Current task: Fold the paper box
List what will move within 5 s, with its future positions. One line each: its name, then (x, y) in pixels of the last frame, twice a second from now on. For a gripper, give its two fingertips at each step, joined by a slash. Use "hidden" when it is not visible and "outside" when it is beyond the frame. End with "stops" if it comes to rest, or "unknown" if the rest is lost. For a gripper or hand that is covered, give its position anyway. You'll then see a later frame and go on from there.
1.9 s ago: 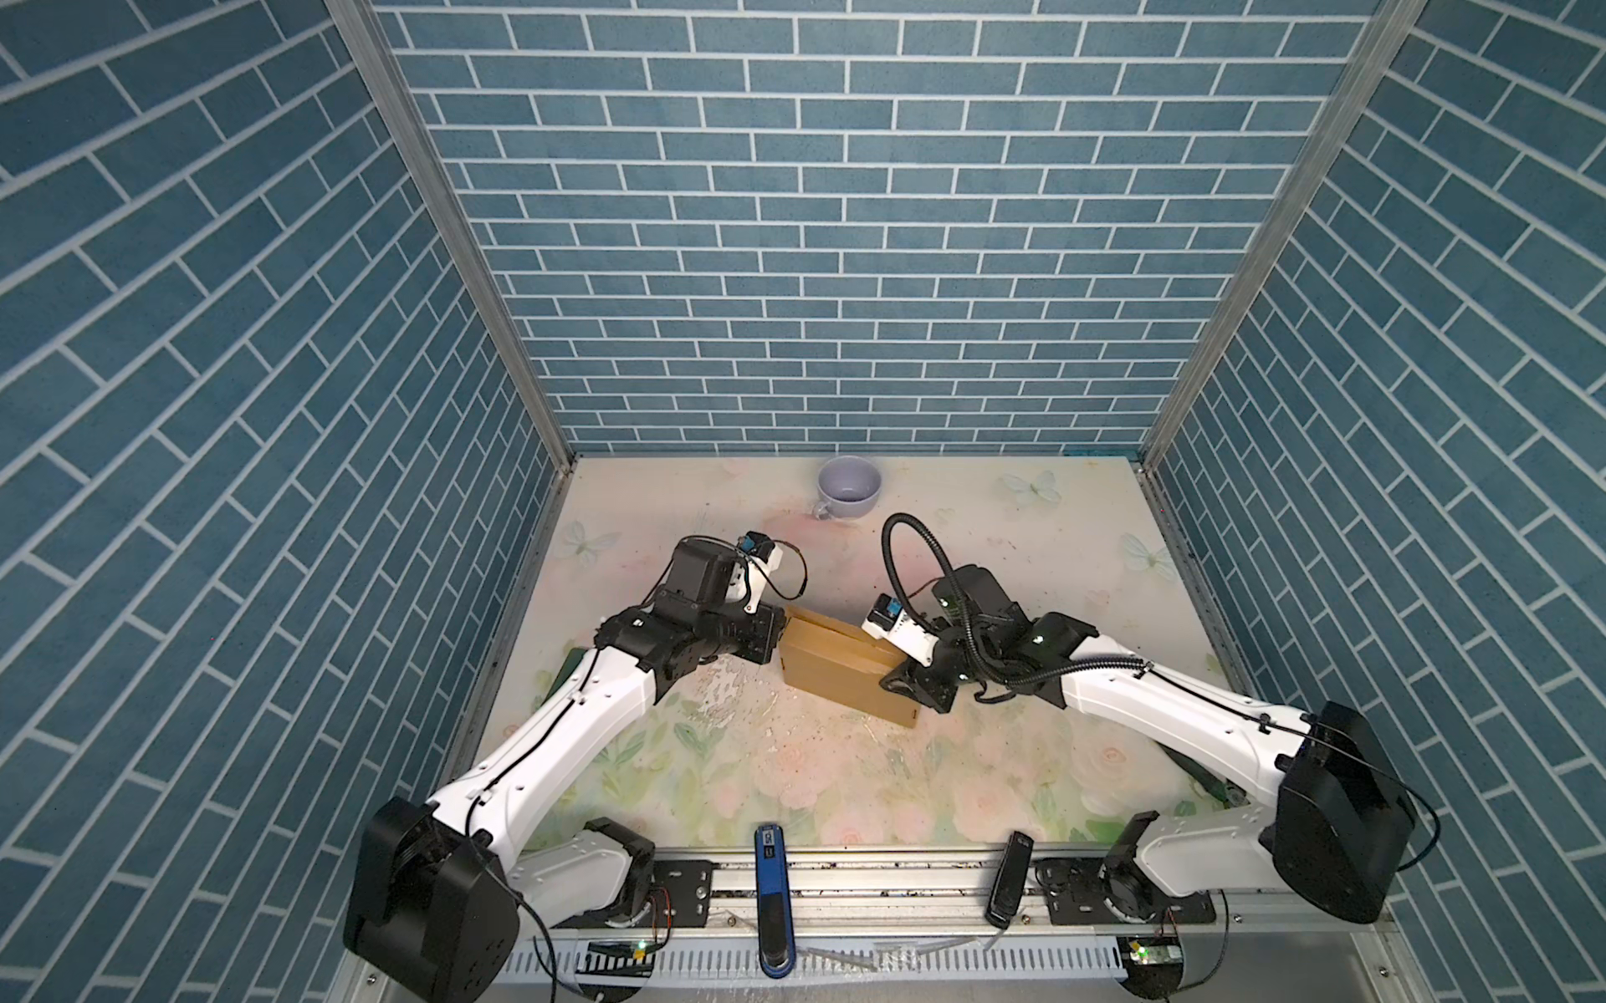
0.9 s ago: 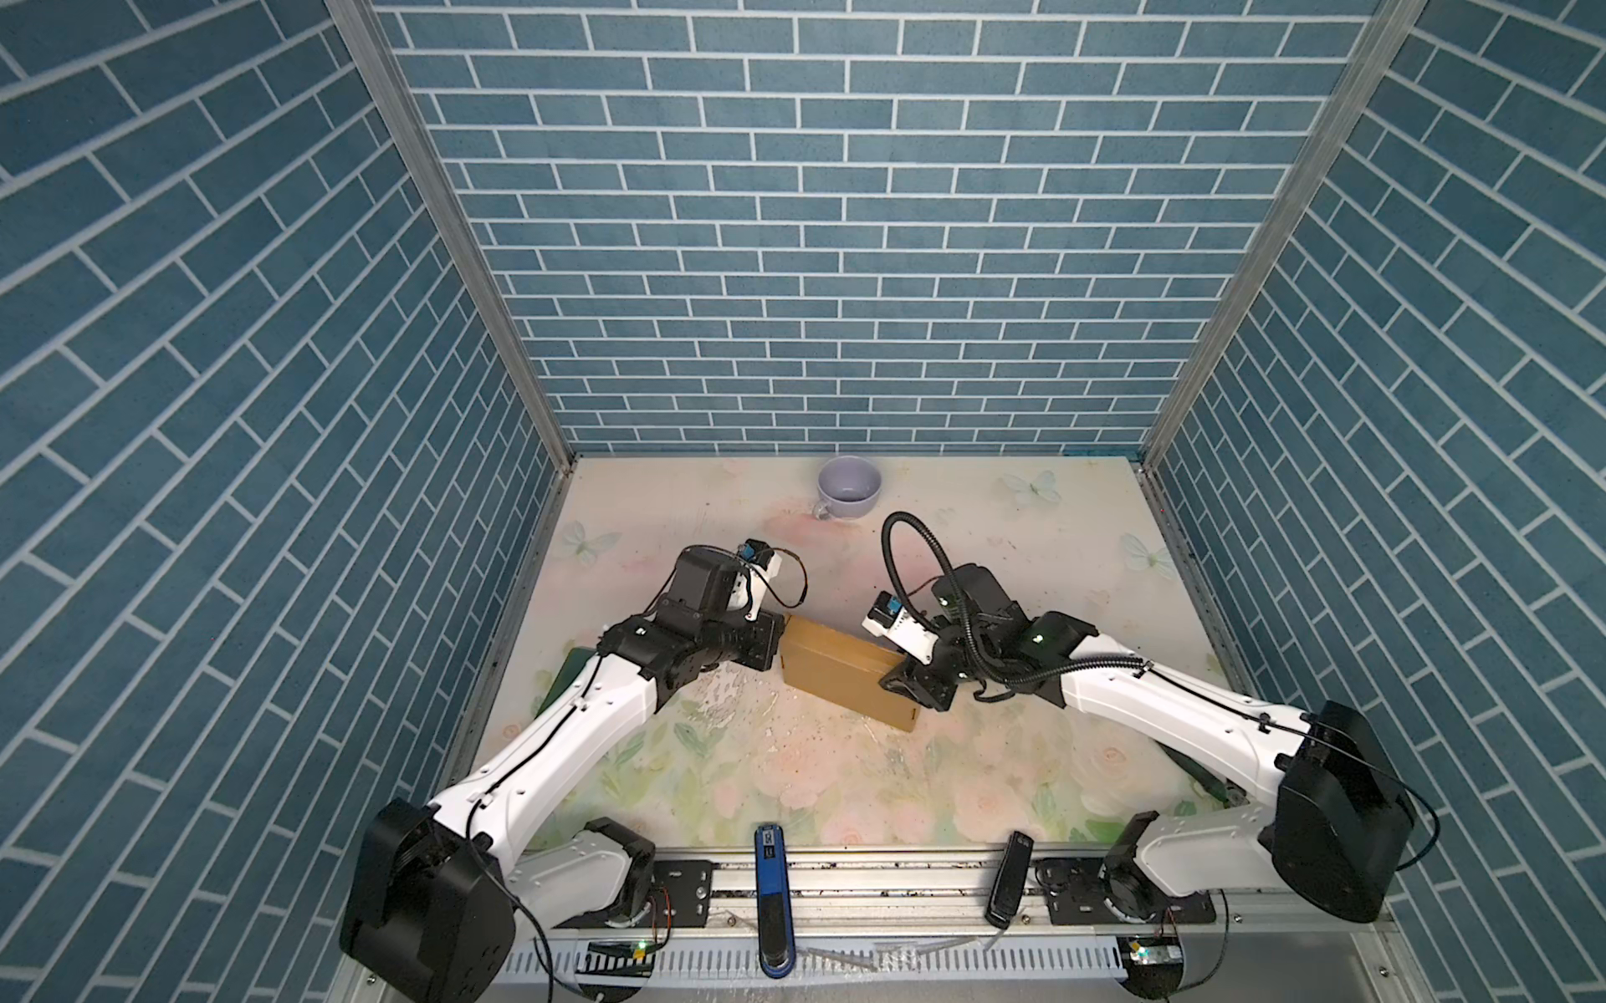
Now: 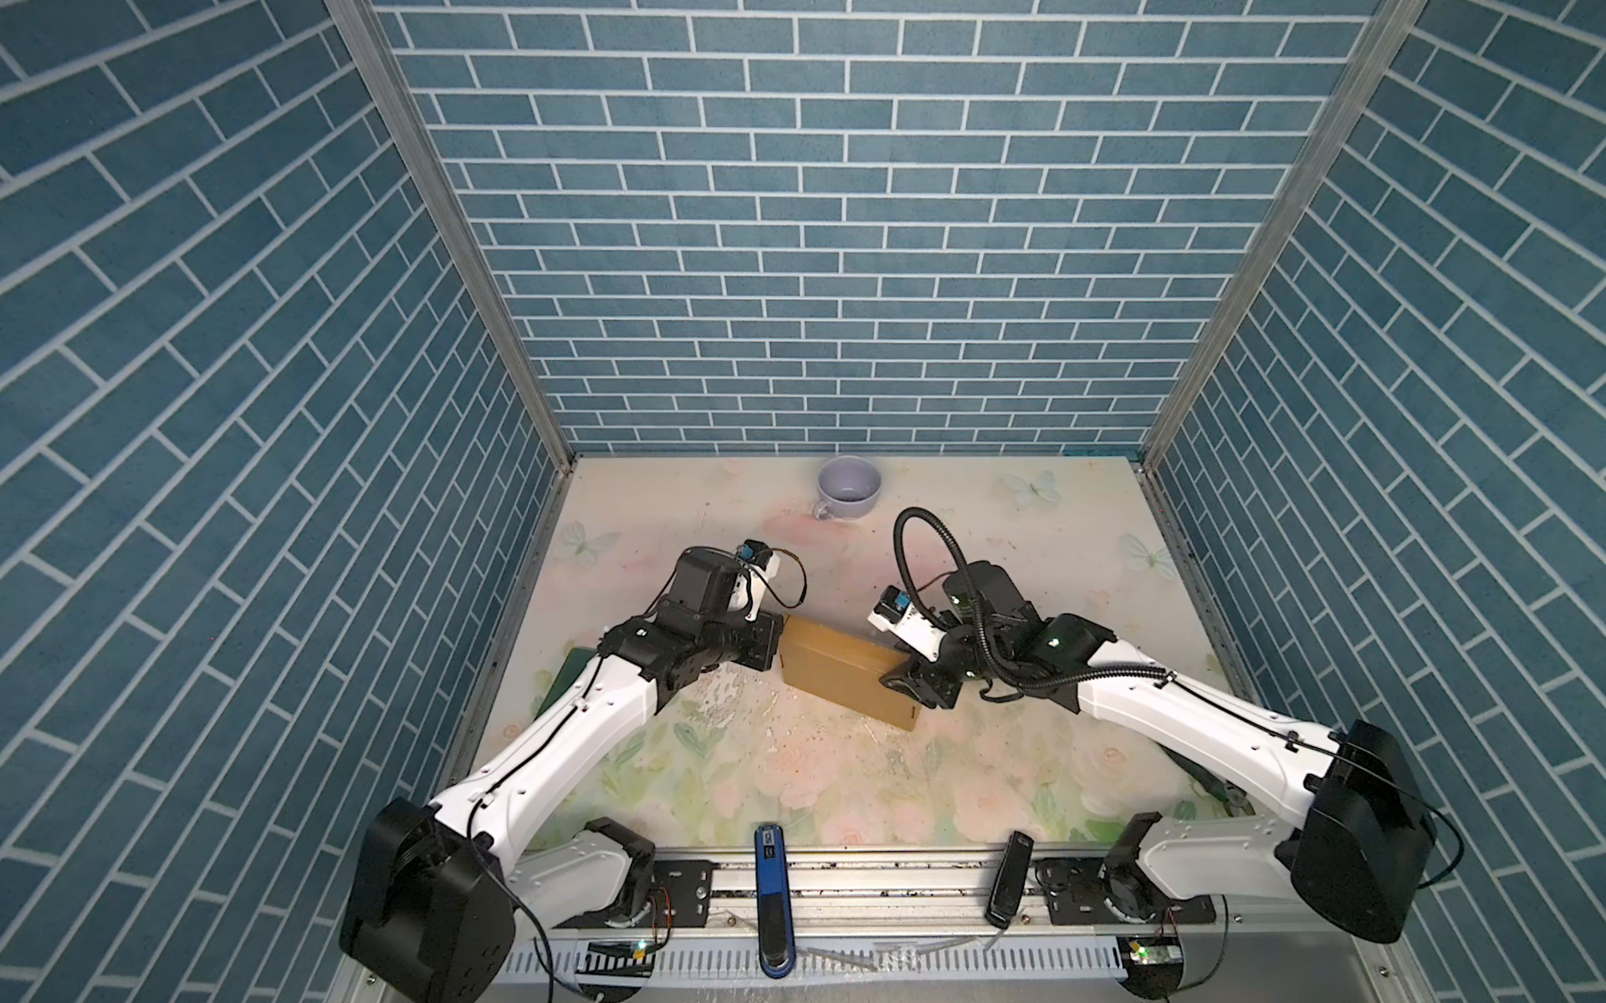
robot's right gripper: (882, 682)/(896, 651) (887, 680)/(901, 649) (891, 673)/(907, 642) (904, 654)/(920, 630) (925, 644)/(939, 627) (929, 650)/(942, 637) (933, 647)/(942, 639) (932, 644)/(936, 640) stops

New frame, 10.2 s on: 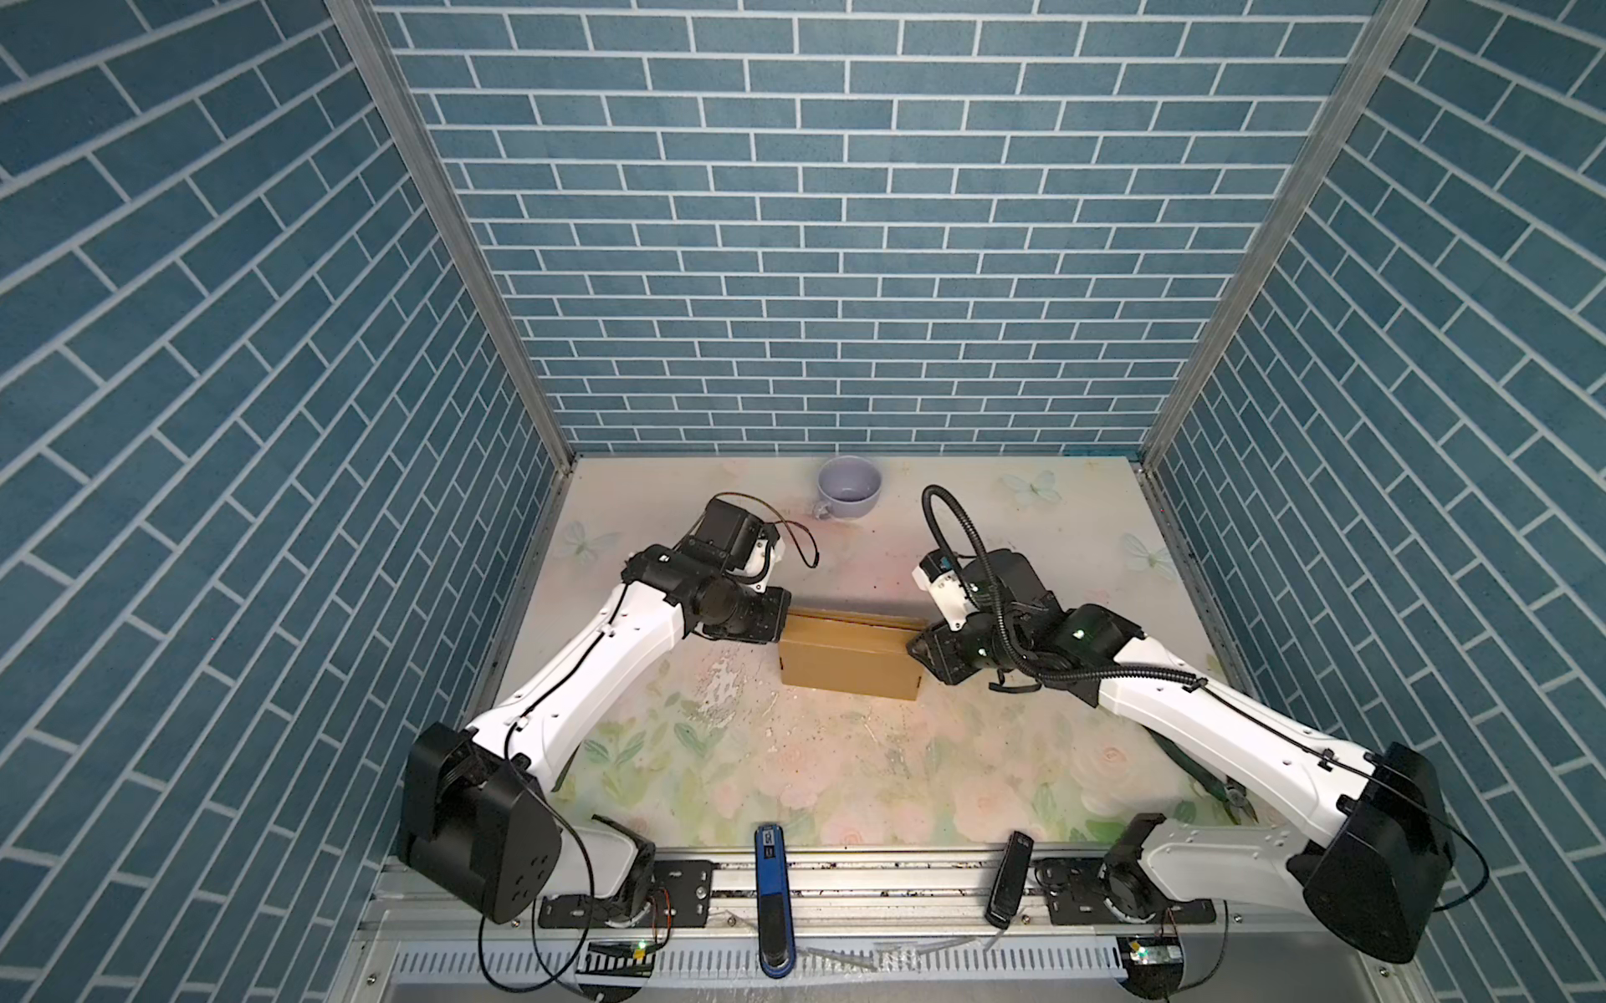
robot's right gripper: (908, 650)/(926, 639) (907, 651)/(925, 641) (903, 649)/(921, 638) (901, 647)/(920, 636) (901, 646)/(920, 636) (902, 643)/(921, 632) (912, 644)/(935, 629) (926, 637)/(946, 610) (895, 656)/(907, 618) (879, 655)/(888, 616) (877, 646)/(889, 596)

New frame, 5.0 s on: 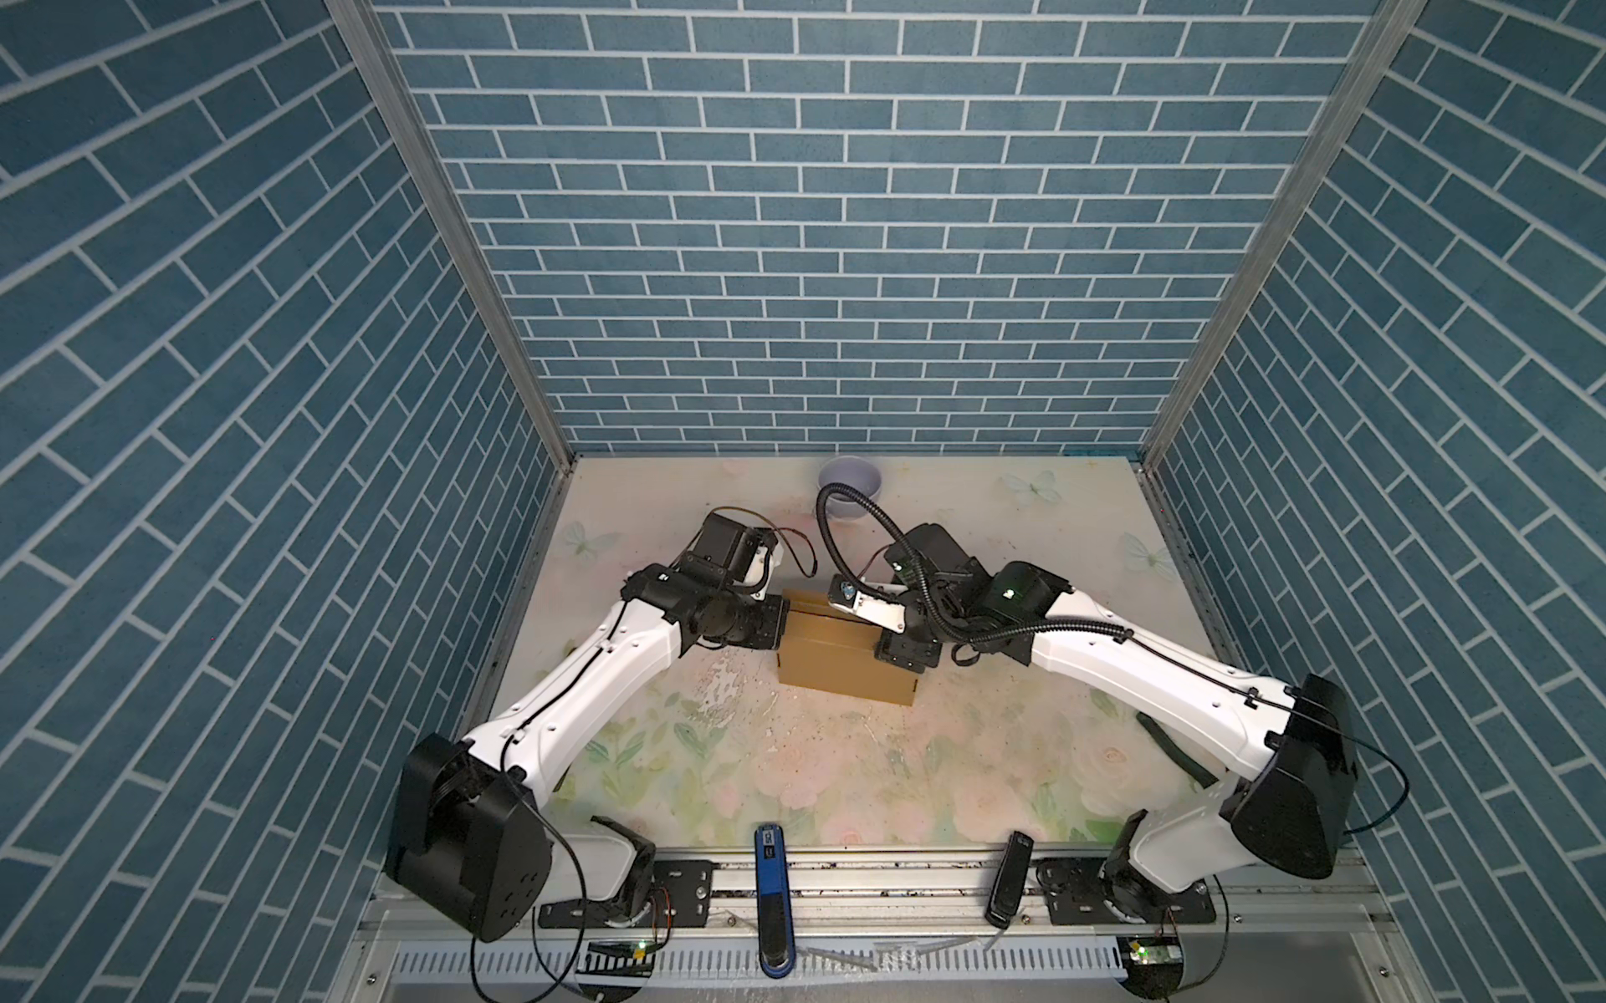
robot's right gripper: (877, 646)/(889, 596) (865, 650)/(876, 595) (864, 658)/(875, 602) (863, 653)/(872, 602) (863, 650)/(871, 605) (862, 650)/(869, 609) stops

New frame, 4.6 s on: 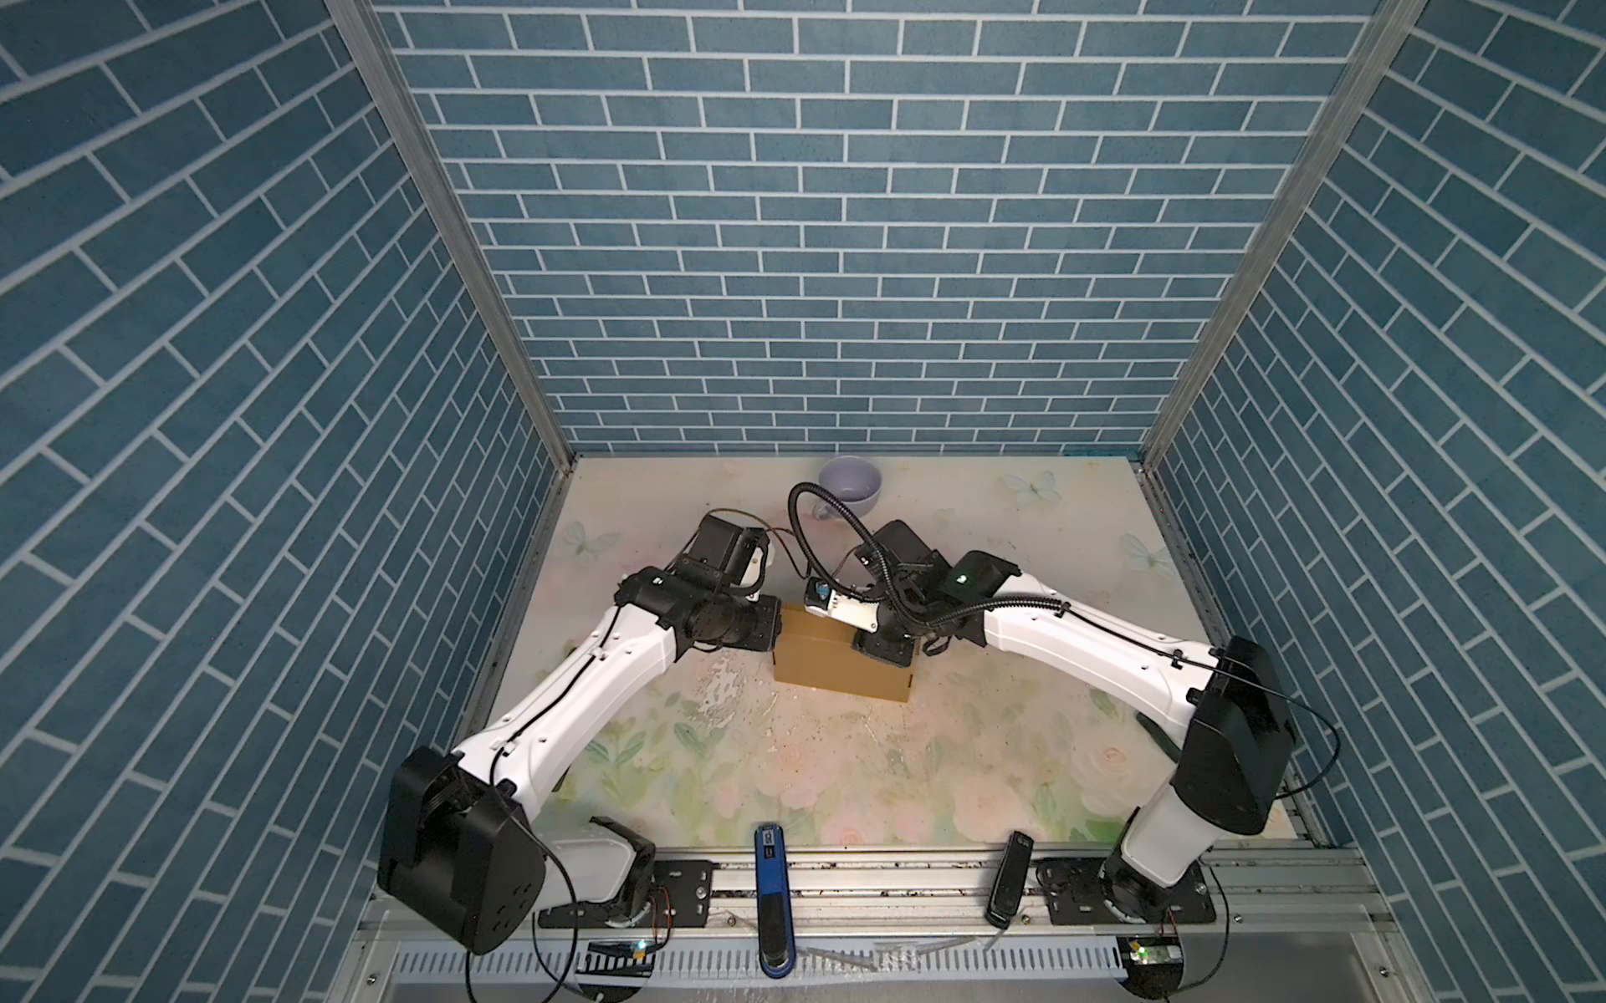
robot's right gripper: (856, 646)/(862, 619) (856, 645)/(862, 619) (856, 645)/(862, 619) (856, 646)/(864, 617) (870, 629)/(885, 593) (903, 625)/(930, 602) (911, 617)/(943, 606) (897, 631)/(924, 625) (889, 638)/(913, 633) (895, 644)/(919, 640) (899, 647)/(923, 643)

